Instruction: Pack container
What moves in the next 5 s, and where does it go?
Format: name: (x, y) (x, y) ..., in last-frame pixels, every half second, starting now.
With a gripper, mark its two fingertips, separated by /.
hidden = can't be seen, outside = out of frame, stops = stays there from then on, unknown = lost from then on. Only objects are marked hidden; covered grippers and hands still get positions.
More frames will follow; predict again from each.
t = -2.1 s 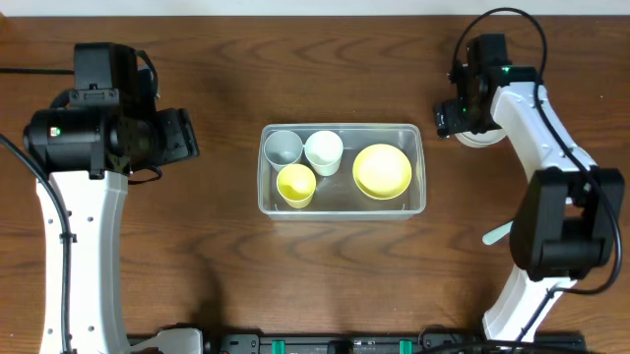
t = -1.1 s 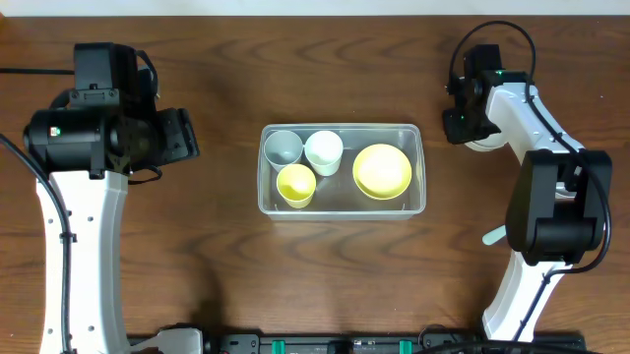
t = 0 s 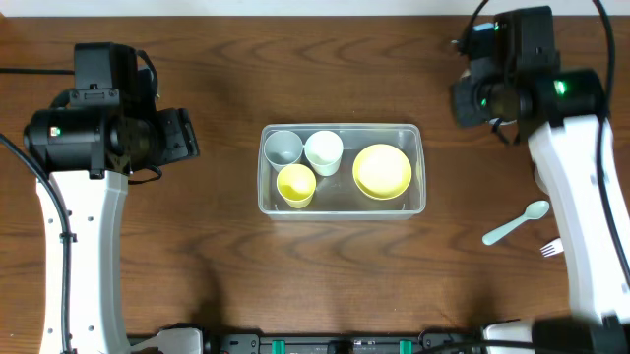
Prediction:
white bowl: hidden (407, 136) (391, 158) (382, 171) stops
grey-blue bowl: (566, 170) (566, 170) (566, 170) (566, 170) (566, 170) (566, 170) (566, 170) (565, 171) (565, 180) (515, 134) (451, 119)
robot's right gripper: (460, 98)/(460, 98) (376, 147)/(376, 147) (371, 163)/(371, 163) (364, 165)/(377, 159) (432, 94)/(470, 91) (554, 131)/(589, 146) (529, 158)/(558, 171) (534, 163)/(547, 169) (539, 170)/(539, 170) (513, 135)/(513, 135) (406, 134)/(406, 134)

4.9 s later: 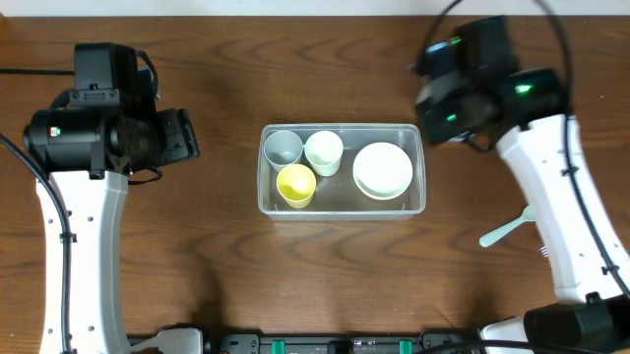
grey-blue bowl: (462, 112) (408, 148) (401, 156) (383, 168) stops
robot's right gripper: (422, 122)/(422, 122) (383, 164)/(383, 164) (378, 172)/(378, 171) (367, 176)/(385, 161) (427, 128)/(476, 136) (530, 151)/(566, 191) (509, 190)/(539, 228) (502, 201)/(530, 237) (503, 202)/(530, 237) (510, 211)/(525, 229) (515, 217)/(520, 224)

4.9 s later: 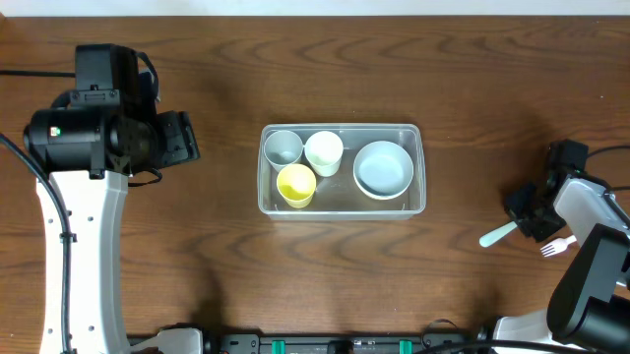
mint green spoon: (513, 224) (513, 224) (505, 192) (426, 176) (360, 169) (351, 194) (348, 207) stops
robot's right gripper: (514, 217)/(521, 225) (516, 219)/(518, 221) (507, 178)/(509, 180) (393, 127)/(395, 125) (348, 170)/(349, 167) (342, 185)/(344, 177) (340, 165)/(344, 159) (492, 127)/(519, 136) (578, 189)/(602, 222) (549, 218)/(571, 251) (548, 223)/(568, 256)

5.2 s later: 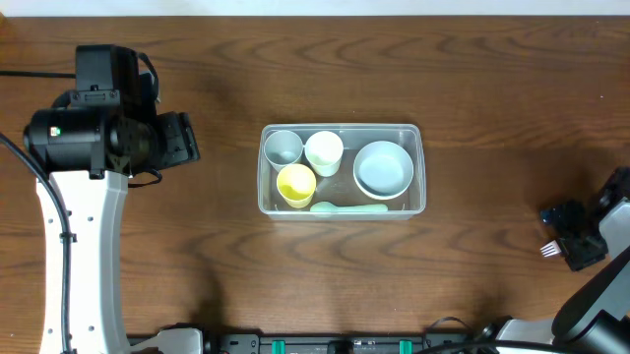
white plastic fork: (576, 237) (576, 237) (576, 237) (576, 237) (575, 236) (573, 234) (573, 234) (543, 156) (380, 117) (343, 178) (361, 194)
robot's right gripper: (550, 224)/(570, 257) (549, 224)/(568, 258) (547, 226)/(566, 258) (548, 226)/(566, 258) (551, 232)/(563, 252) (554, 237)/(560, 248) (553, 236)/(559, 245) (525, 164)/(533, 170) (385, 146)/(393, 138) (357, 189)/(359, 179) (358, 198)/(360, 183)

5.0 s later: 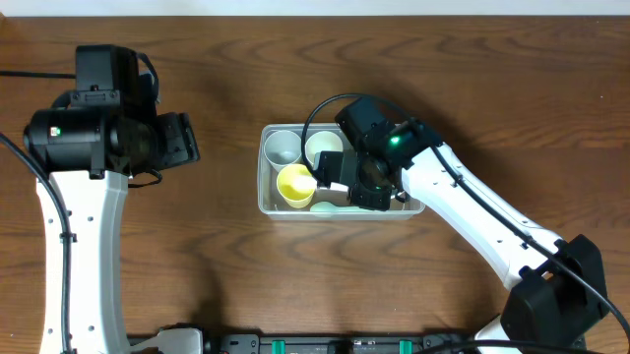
robot's left gripper: (151, 149)/(192, 140) (151, 149)/(192, 140) (150, 149)/(193, 140) (157, 133)/(214, 128) (177, 131)/(231, 130) (144, 157)/(209, 156) (136, 241)/(201, 238) (137, 247)/(201, 244) stops
robot's right gripper: (358, 198)/(360, 183) (357, 203)/(361, 177) (348, 177)/(358, 150) (442, 95)/(499, 90) (499, 115)/(555, 126) (515, 162)/(581, 174) (488, 223)/(546, 234) (487, 223)/(545, 235) (486, 208)/(546, 213) (472, 188)/(531, 184) (455, 198)/(509, 195)

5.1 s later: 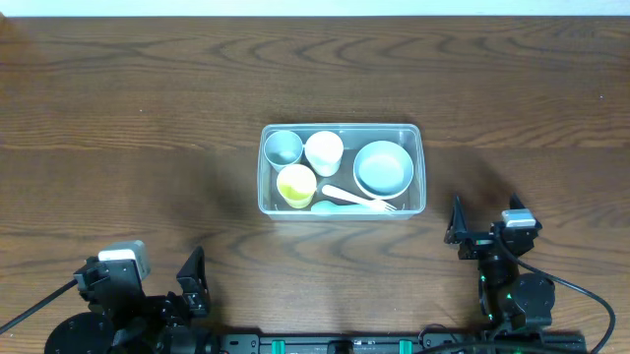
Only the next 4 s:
robot's left gripper: (138, 247)/(202, 244) (138, 247)/(202, 244) (138, 251)/(202, 248) (151, 229)/(207, 223) (162, 202)/(214, 198) stops

